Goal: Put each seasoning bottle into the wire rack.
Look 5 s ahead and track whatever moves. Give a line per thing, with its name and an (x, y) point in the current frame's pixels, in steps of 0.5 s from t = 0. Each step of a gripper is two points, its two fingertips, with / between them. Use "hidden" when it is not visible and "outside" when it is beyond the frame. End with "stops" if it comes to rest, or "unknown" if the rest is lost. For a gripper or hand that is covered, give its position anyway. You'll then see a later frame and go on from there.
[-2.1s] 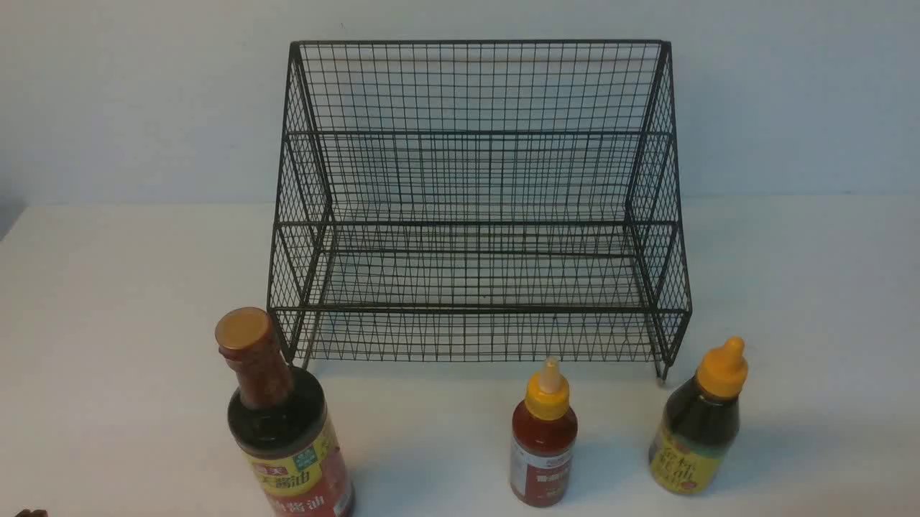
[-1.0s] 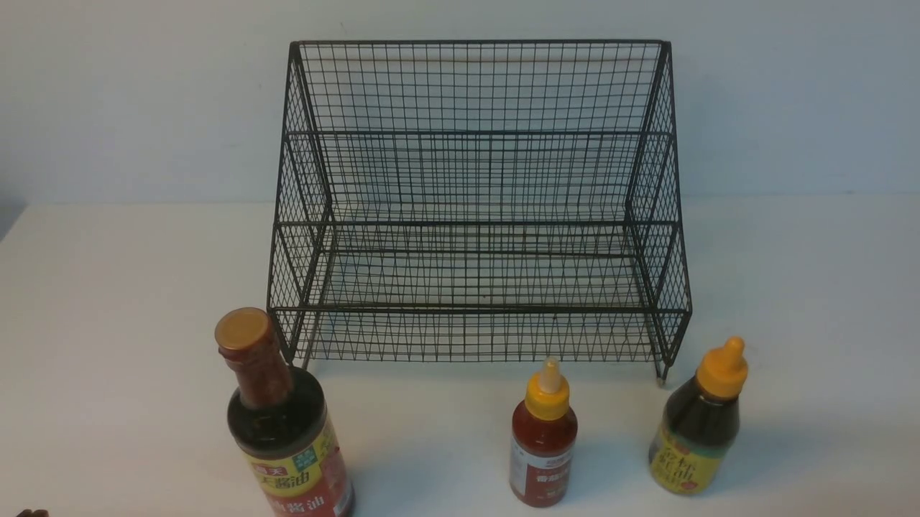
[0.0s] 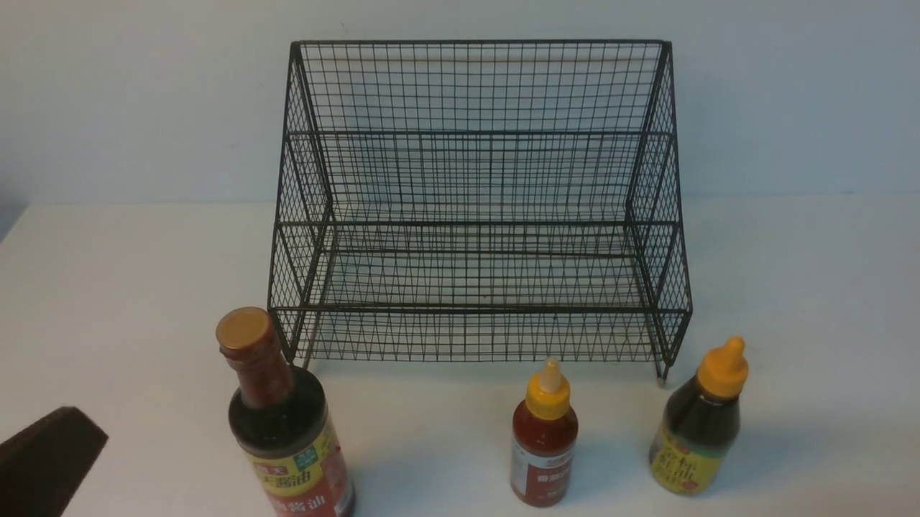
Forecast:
tall soy sauce bottle: (287, 428) (287, 428) (287, 428) (291, 425) (300, 308) (312, 119) (330, 87) (352, 160) (363, 189) (383, 188) (395, 188)
robot's left gripper: (44, 434)/(45, 434) (131, 299)/(210, 331) (195, 279)/(273, 322) (245, 306)/(273, 322) (178, 19)/(214, 36) outside outside (323, 32)/(344, 43) (328, 61)/(348, 71) (338, 9)/(362, 15) outside

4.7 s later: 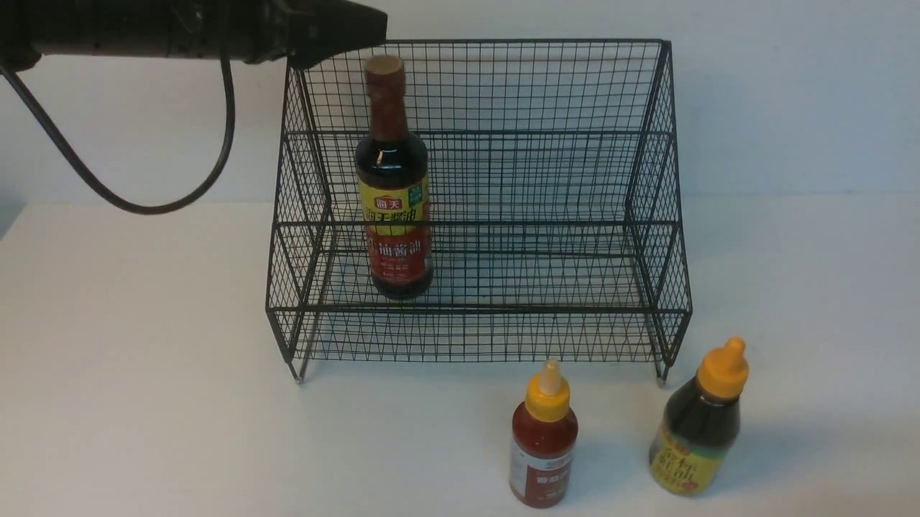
robot's left gripper: outside outside (111, 305)/(111, 305) (121, 462)/(121, 462) (72, 449)/(72, 449) outside outside stops

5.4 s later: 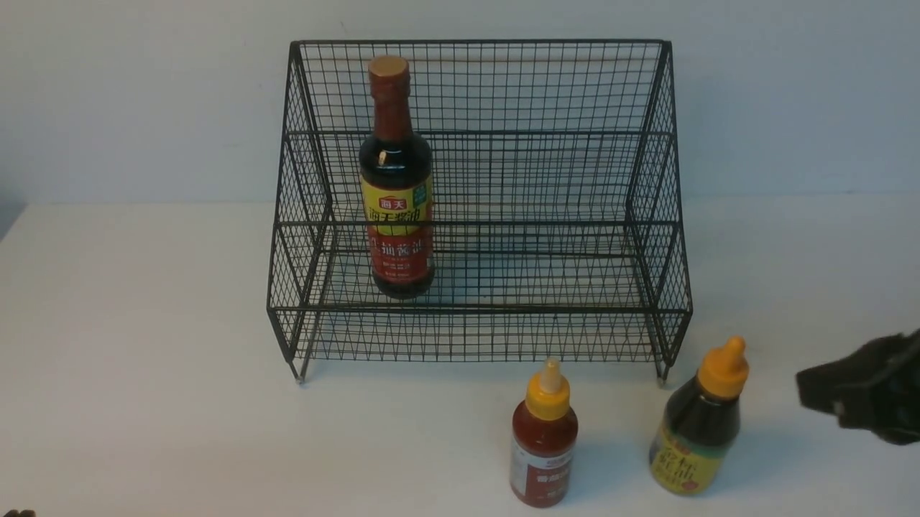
dark squeeze bottle with yellow label: (699, 422) (699, 422) (708, 417) (720, 411) (677, 228) (645, 258) (637, 273) stops
robot's right gripper: (813, 384)/(828, 381) (729, 391)/(778, 365) (697, 396)/(741, 379) (737, 375)/(771, 359) (696, 192)/(731, 178) (638, 217)/(669, 203) (638, 254)/(667, 239) (624, 244)/(665, 228) (666, 108)/(722, 94) outside outside

